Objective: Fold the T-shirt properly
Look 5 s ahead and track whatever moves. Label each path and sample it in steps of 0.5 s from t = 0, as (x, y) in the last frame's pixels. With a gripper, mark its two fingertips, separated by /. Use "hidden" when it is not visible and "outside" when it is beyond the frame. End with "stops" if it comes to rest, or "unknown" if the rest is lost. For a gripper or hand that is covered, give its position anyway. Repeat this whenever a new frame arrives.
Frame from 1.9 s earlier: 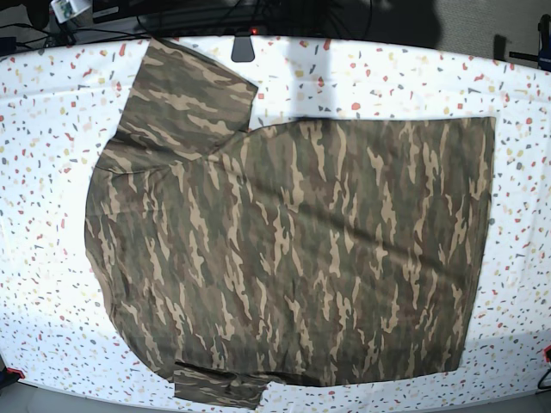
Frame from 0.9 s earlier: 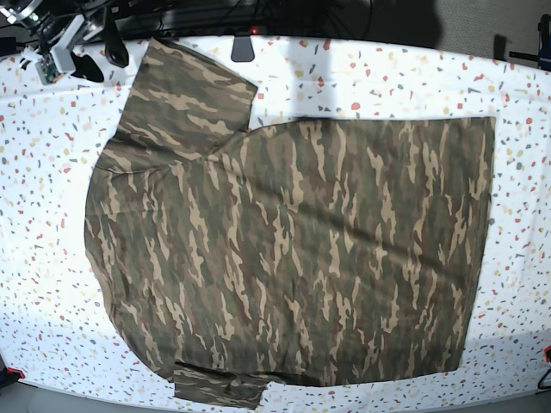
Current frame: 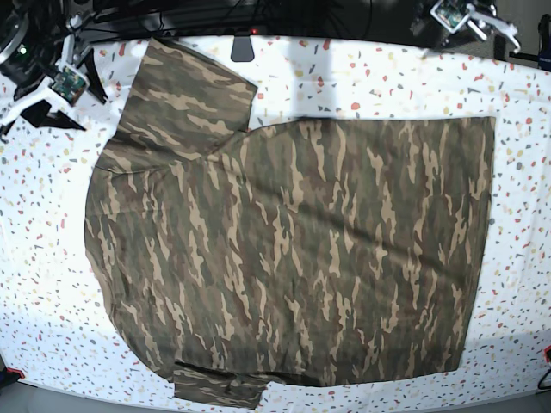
robot's left gripper: (433, 47)/(416, 30) (448, 91)/(429, 65) (470, 126)/(460, 99) (483, 131)/(474, 108) (486, 135)/(479, 114) (486, 114)/(486, 112) stops
robot's right gripper: (116, 92)/(100, 119) (89, 112)/(80, 139) (88, 102)/(76, 128) (89, 101)/(76, 126) (88, 101)/(76, 126) (109, 89)/(92, 122) (184, 24)/(168, 63) (213, 38)/(200, 73) (211, 40)/(198, 75) (199, 40)/(186, 75) (186, 50)/(172, 83)

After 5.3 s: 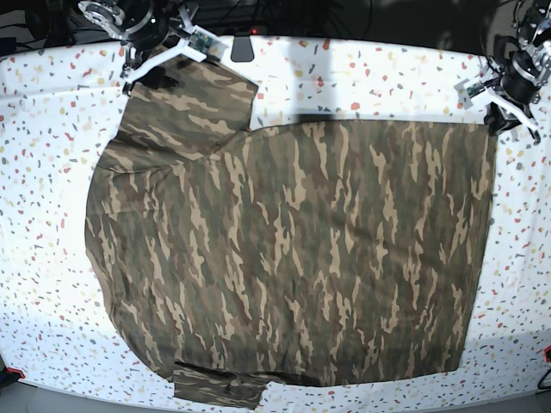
camouflage T-shirt: (282, 236) (282, 236) (282, 237) (282, 238) (282, 238) (282, 238) (282, 239) (283, 244) (283, 257) (284, 267) (284, 274)
robot's left gripper: (485, 114)/(484, 113) (485, 114)/(484, 113) (483, 112)/(482, 111) (483, 112)/(483, 111) (483, 112)/(483, 111) (483, 112)/(483, 111) (478, 113)/(478, 111) (477, 149)/(476, 147) (479, 203)/(478, 202) (487, 226)/(486, 225) (478, 231)/(477, 230)
robot's right gripper: (182, 55)/(166, 88) (176, 60)/(159, 93) (127, 90)/(109, 119) (136, 71)/(121, 103) (160, 69)/(151, 94) (159, 73)/(156, 82) (156, 82)/(156, 83) (165, 129)/(164, 130) (186, 184)/(185, 185) (193, 223)/(192, 224) (183, 260)/(182, 261)

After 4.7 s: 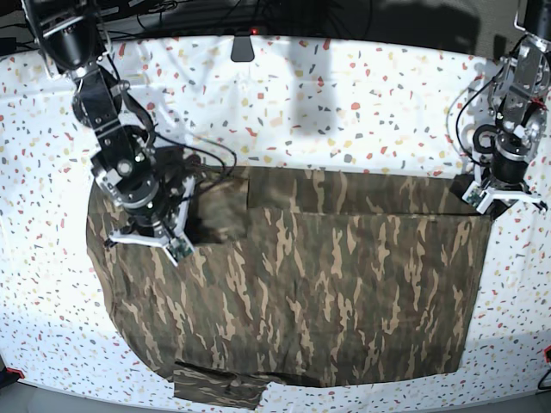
camouflage T-shirt: (284, 272) (284, 276) (286, 280) (287, 285) (288, 289) stops
robot's left gripper: (492, 218)/(491, 217) (476, 248)/(475, 248) (483, 242)/(482, 241) (466, 245)/(465, 245) (468, 253)/(466, 252) (481, 270)/(480, 270) (475, 262)/(473, 261) (475, 262)/(474, 261) (492, 271)/(471, 263) (500, 272)/(477, 265) (504, 290)/(481, 285)
robot's right gripper: (187, 245)/(186, 246) (176, 278)/(175, 279) (175, 309)/(174, 310) (194, 313)/(193, 314) (188, 327)/(187, 328) (190, 315)/(189, 316) (174, 329)/(173, 330) (159, 331)/(158, 332) stops

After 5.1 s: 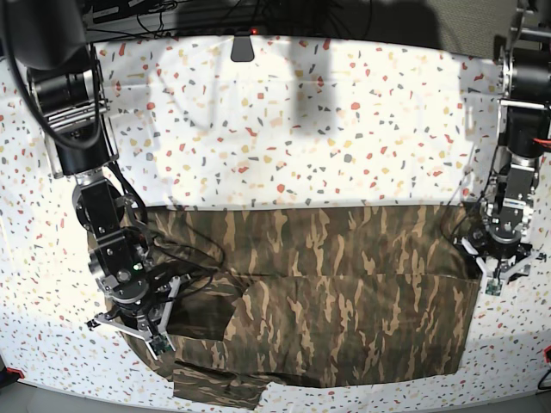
robot's left gripper: (504, 281)/(481, 276) (498, 277)/(475, 272) (498, 276)/(475, 271) (498, 272)/(475, 267) (498, 266)/(475, 266) (471, 263)/(445, 263) (443, 234)/(419, 236) (446, 215)/(421, 215) (444, 216)/(419, 214) (439, 247)/(414, 243) (436, 248)/(411, 243)
robot's right gripper: (161, 329)/(160, 330) (161, 330)/(160, 330) (178, 337)/(152, 353) (169, 381)/(139, 391) (192, 317)/(164, 328) (165, 274)/(139, 279) (186, 246)/(160, 252) (179, 226)/(154, 232) (181, 228)/(154, 236) (170, 285)/(143, 292) (166, 267)/(141, 273)

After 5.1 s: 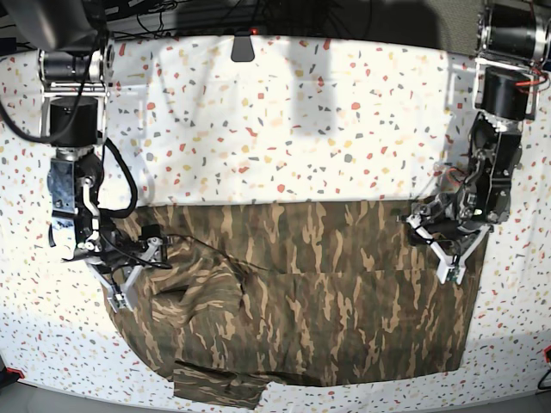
camouflage T-shirt: (288, 289) (288, 289) (288, 288) (289, 283) (290, 278) (290, 278) (291, 276) (294, 268) (293, 267) (288, 262) (287, 256)
robot's left gripper: (438, 242)/(414, 239) (434, 237)/(410, 234) (433, 222)/(409, 219) (436, 199)/(412, 193) (441, 194)/(417, 188) (438, 195)/(415, 189) (438, 191)/(414, 185) (437, 177)/(413, 169) (436, 178)/(412, 170) (437, 174)/(413, 166) (438, 165)/(414, 156)
robot's right gripper: (167, 265)/(141, 271) (177, 246)/(153, 251) (171, 218)/(147, 224) (173, 198)/(149, 206) (166, 176)/(142, 185) (175, 239)/(149, 247) (160, 175)/(136, 185) (168, 167)/(143, 180) (177, 239)/(152, 247) (161, 178)/(137, 187) (164, 165)/(139, 174)

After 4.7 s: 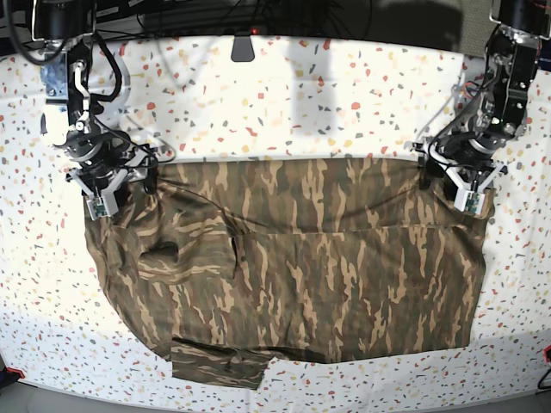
camouflage T-shirt: (286, 259) (288, 254) (286, 236) (284, 225) (282, 215) (281, 209) (282, 207) (292, 195) (335, 173) (365, 158) (359, 162)
robot's left gripper: (437, 173)/(414, 165) (437, 158)/(413, 150) (436, 145)/(412, 137) (426, 110)/(401, 99) (422, 94)/(398, 82) (422, 97)/(397, 85) (424, 93)/(399, 81) (445, 84)/(420, 72) (525, 81)/(499, 74) (523, 86)/(497, 81) (512, 92)/(485, 87)
robot's right gripper: (163, 166)/(139, 176) (166, 156)/(141, 166) (174, 117)/(149, 130) (157, 81)/(131, 93) (173, 78)/(145, 92) (150, 143)/(123, 152) (169, 82)/(144, 93) (186, 64)/(160, 79) (187, 71)/(160, 86) (216, 118)/(190, 136) (257, 128)/(232, 147)

